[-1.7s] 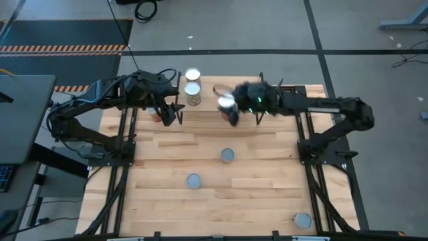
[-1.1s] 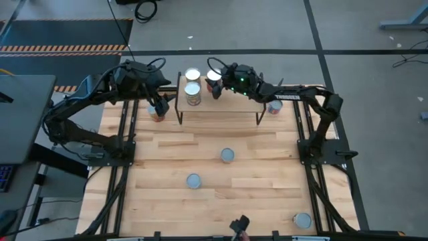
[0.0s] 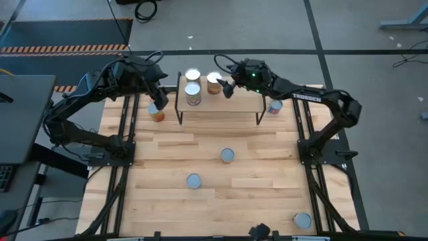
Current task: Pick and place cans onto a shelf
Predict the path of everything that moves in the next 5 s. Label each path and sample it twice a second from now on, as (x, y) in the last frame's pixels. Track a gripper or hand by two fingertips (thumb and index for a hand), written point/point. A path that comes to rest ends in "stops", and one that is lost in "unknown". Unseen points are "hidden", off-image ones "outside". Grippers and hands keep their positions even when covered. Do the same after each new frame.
robot's left gripper: (168, 76)/(175, 88) (166, 76)/(173, 88) (166, 77)/(173, 88) (166, 77)/(173, 88) (161, 95)/(168, 103) (158, 95)/(165, 103) (159, 94)/(166, 102) (160, 94)/(166, 102) (159, 95)/(166, 103) (149, 97)/(161, 101) (146, 103)/(160, 106)
robot's right gripper: (217, 80)/(226, 67) (220, 84)/(230, 73) (221, 81)/(231, 69) (221, 84)/(231, 72) (216, 87)/(227, 76) (217, 80)/(228, 69) (213, 86)/(223, 75) (213, 85)/(223, 74) (217, 86)/(227, 74) (237, 89)/(249, 77) (236, 90)/(249, 78)

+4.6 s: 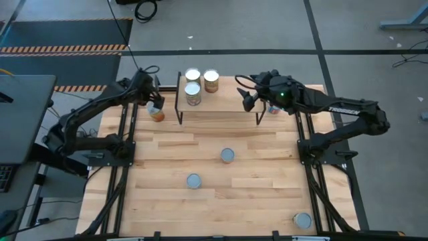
tall can with orange label: (156, 112) (155, 112) (154, 113) (152, 113) (156, 111) (160, 108) (180, 107) (206, 106) (209, 103) (211, 100) (213, 97)
robot's left gripper: (148, 98)/(161, 102) (146, 102)/(160, 105) (146, 104)/(160, 106) (144, 107)/(158, 108) (146, 111)/(157, 114) (146, 99)/(154, 109) (176, 98)/(179, 112) (208, 94)/(209, 109) (210, 89)/(210, 102) (214, 90)/(213, 105) (214, 88)/(214, 104)
robot's right gripper: (237, 89)/(250, 77) (236, 90)/(249, 78) (236, 89)/(249, 78) (236, 89)/(249, 79) (236, 90)/(249, 79) (237, 93)/(249, 82) (235, 95)/(247, 84) (238, 96)/(249, 84) (238, 97)/(250, 86) stops

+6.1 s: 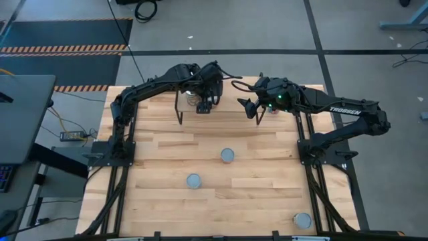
robot's left gripper: (212, 88)/(211, 104) (211, 84)/(211, 101) (213, 81)/(213, 98) (210, 77)/(212, 95) (200, 103)/(201, 120) (211, 117)/(213, 127) (211, 104)/(214, 113) (209, 97)/(212, 106) (204, 96)/(208, 106) (174, 92)/(179, 102) (175, 89)/(181, 100)
robot's right gripper: (238, 100)/(248, 89) (238, 100)/(248, 89) (238, 100)/(248, 89) (238, 100)/(248, 89) (235, 109)/(245, 97) (227, 117)/(236, 105) (226, 115)/(235, 103) (226, 115)/(235, 103) (226, 123)/(232, 109) (220, 149)/(221, 132) (204, 103)/(210, 86)

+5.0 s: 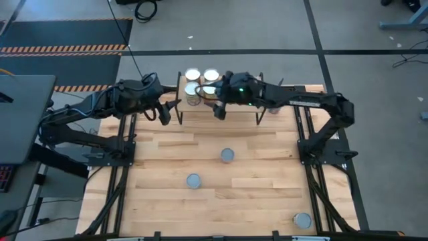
robot's right gripper: (204, 103)/(210, 86) (205, 103)/(210, 88) (206, 106)/(211, 91) (207, 106)/(211, 91) (206, 104)/(211, 89) (206, 105)/(211, 90) (206, 104)/(211, 89) (206, 104)/(212, 89) (232, 133)/(232, 115) (231, 161)/(226, 144) (230, 165)/(224, 150)

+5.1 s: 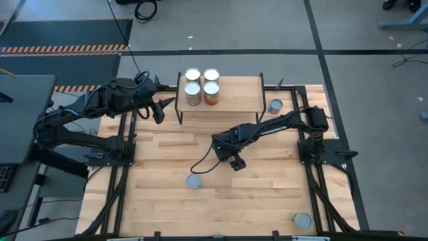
small can with orange label: (227, 156) hidden hidden hidden hidden (234, 103) (233, 100) (233, 93) (234, 86) (233, 84) (231, 83)
robot's right gripper: (231, 165)/(225, 151) (230, 165)/(224, 151) (230, 153)/(226, 142) (234, 105)/(237, 94) (230, 102)/(232, 91) (230, 106)/(231, 92) (224, 102)/(227, 86) (233, 110)/(238, 94) (232, 95)/(238, 80) (238, 86)/(245, 72) (238, 82)/(246, 68)

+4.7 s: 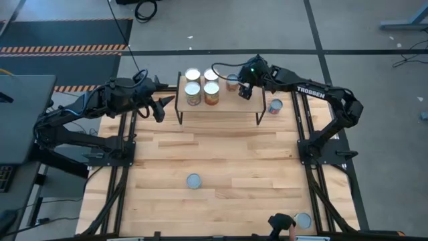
small can with red and blue label: (275, 106) (275, 106) (275, 106) (275, 106) (275, 106) (275, 106) (275, 106) (275, 106) (275, 101) (280, 77) (256, 66)
hand on the right: (280, 239)/(292, 225) (278, 238)/(288, 225) outside outside outside outside (291, 233)/(301, 236) (285, 227)/(295, 233) (285, 225)/(294, 232) (291, 236)/(299, 236) outside
robot's left gripper: (169, 86)/(175, 96) (169, 85)/(175, 95) (169, 85)/(176, 95) (173, 85)/(178, 95) (173, 69)/(181, 77) (175, 53)/(185, 61) (169, 49)/(180, 57) (170, 51)/(180, 61) (167, 52)/(178, 62) (172, 58)/(182, 68) (176, 67)/(184, 78)
robot's right gripper: (240, 84)/(247, 70) (237, 84)/(244, 70) (237, 90)/(244, 77) (267, 84)/(278, 78) (276, 78)/(284, 87) (277, 86)/(285, 98) (276, 95)/(283, 107) (271, 99)/(277, 112) (273, 100)/(278, 110) (284, 72)/(292, 81) (249, 61)/(260, 66)

